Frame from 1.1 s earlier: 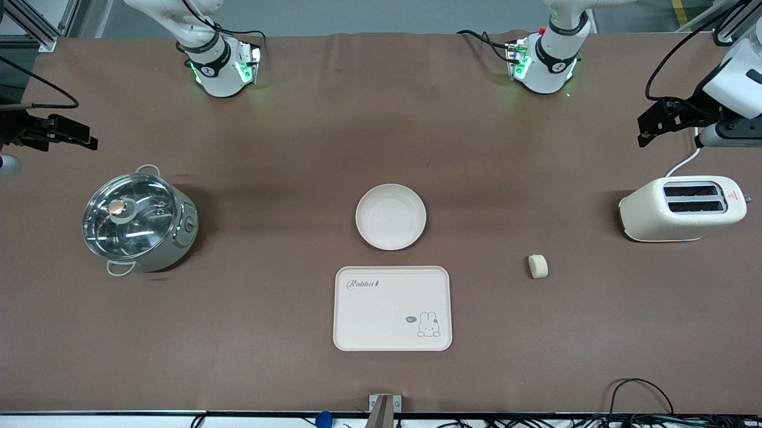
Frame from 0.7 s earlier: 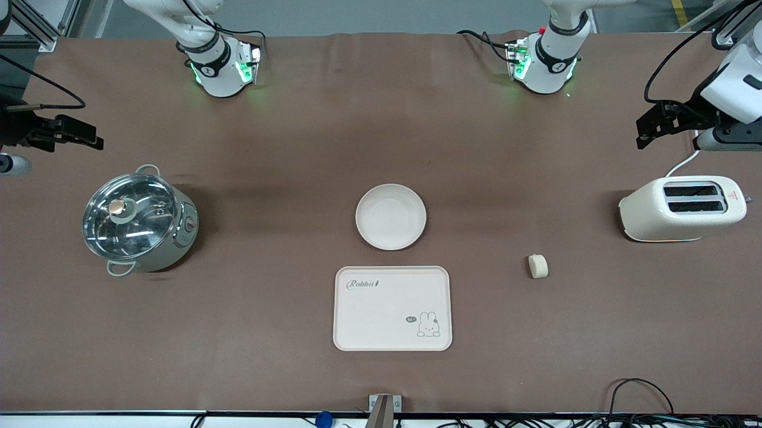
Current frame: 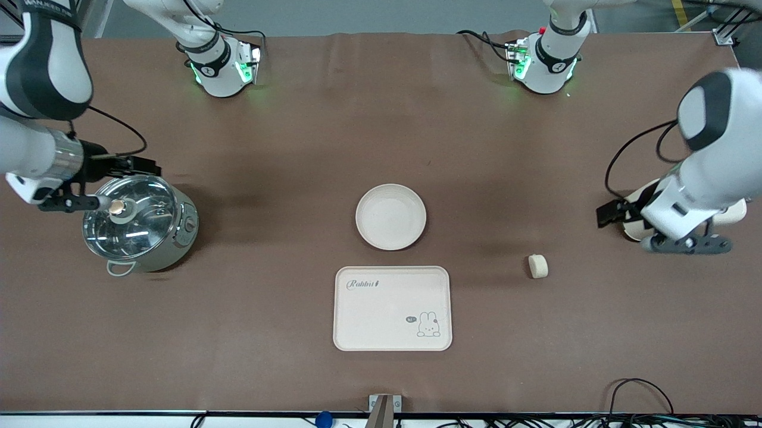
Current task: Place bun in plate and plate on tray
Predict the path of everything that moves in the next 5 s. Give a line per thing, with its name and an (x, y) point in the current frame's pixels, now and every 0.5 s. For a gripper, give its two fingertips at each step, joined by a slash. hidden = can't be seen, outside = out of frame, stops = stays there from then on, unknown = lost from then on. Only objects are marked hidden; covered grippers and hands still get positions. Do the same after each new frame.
small white bun: (538, 266) (538, 266) (538, 266) (522, 262) (505, 257) (449, 241) (416, 231) (402, 227) (399, 229) (399, 234) (395, 261)
round cream plate: (391, 216) (391, 216) (391, 216) (391, 216) (391, 216) (391, 216) (391, 216) (391, 216) (390, 221) (388, 230) (384, 258)
robot's left gripper: (601, 224)/(643, 225) (558, 271)/(592, 271) (531, 278)/(562, 275) (529, 275)/(547, 273) (500, 267)/(510, 264) (444, 248)/(454, 243) (405, 226)/(415, 220) (397, 224)/(410, 216) (429, 246)/(457, 227) (559, 238)/(600, 223) (632, 187)/(684, 178)
robot's right gripper: (124, 174)/(159, 172) (221, 190)/(252, 194) (294, 206)/(323, 208) (329, 206)/(356, 211) (337, 210)/(363, 214) (345, 210)/(367, 214) (350, 213)/(363, 215) (351, 213)/(363, 215) (354, 213)/(360, 214) (357, 217)/(359, 218) (349, 246)/(350, 247)

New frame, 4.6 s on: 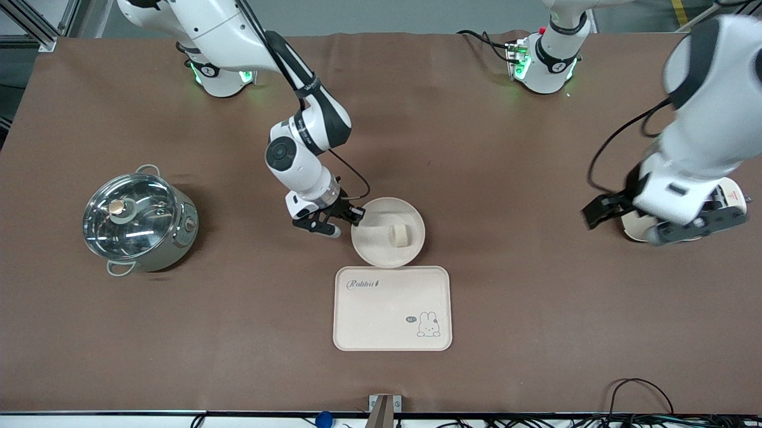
small white bun: (399, 235) (394, 270) (389, 305) (388, 313) (388, 311) (385, 311) (380, 310) stops
round cream plate: (388, 232) (383, 267) (378, 303) (376, 310) (376, 309) (373, 309) (367, 308) stops
robot's left gripper: (592, 224)/(637, 213) (635, 177)/(689, 169) (654, 147)/(707, 143) (644, 144)/(697, 142) (646, 143)/(699, 140) stops
robot's right gripper: (355, 224)/(356, 224) (346, 258)/(347, 258) (345, 293)/(346, 293) (345, 297)/(346, 297) (345, 296)/(346, 297) (334, 294)/(349, 300) (311, 289)/(338, 301) (215, 273)/(247, 286) (48, 207)/(93, 218) (7, 141)/(57, 146) (18, 138)/(66, 140)

